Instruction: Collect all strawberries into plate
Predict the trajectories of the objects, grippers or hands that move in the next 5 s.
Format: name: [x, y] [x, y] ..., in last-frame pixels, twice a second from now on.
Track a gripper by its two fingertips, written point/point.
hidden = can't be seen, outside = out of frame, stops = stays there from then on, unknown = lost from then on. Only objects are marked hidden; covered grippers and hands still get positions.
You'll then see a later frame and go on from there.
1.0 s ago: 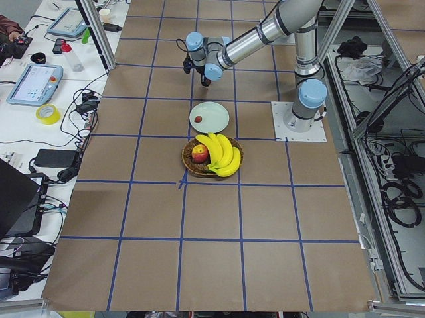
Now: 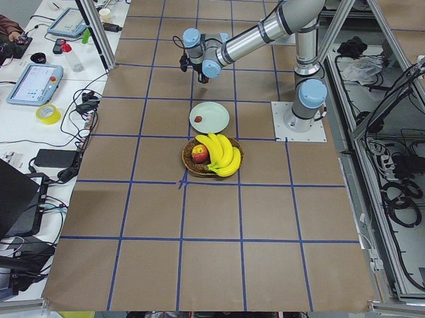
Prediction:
red strawberry: [203, 81] [206, 94] [209, 108] [212, 121] stops
red strawberry: hidden hidden hidden hidden hidden [206, 77] [206, 77] [206, 77] [206, 77] [201, 79] [194, 82]
robot's left gripper: [202, 84]/[202, 80] [199, 101]/[199, 96] [209, 116]/[208, 111] [209, 119]/[209, 112] [200, 110]/[199, 96] [196, 86]/[194, 73] [200, 80]/[199, 67] [204, 82]/[204, 70] [208, 83]/[207, 74] [205, 80]/[205, 75] [195, 82]/[194, 78]

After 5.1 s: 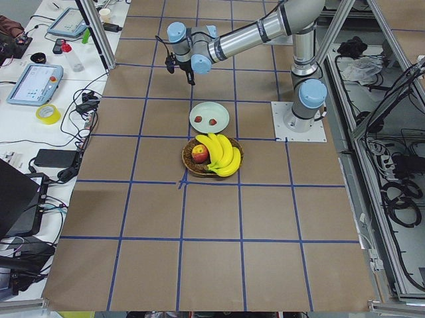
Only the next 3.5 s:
red strawberry: [193, 83] [194, 97] [199, 101] [203, 104] [207, 108] stops
robot's left gripper: [194, 85]/[193, 81] [198, 105]/[197, 101] [202, 111]/[201, 103] [194, 92]/[189, 78] [193, 67]/[188, 52] [198, 59]/[193, 44] [200, 56]/[196, 42] [201, 57]/[198, 43]

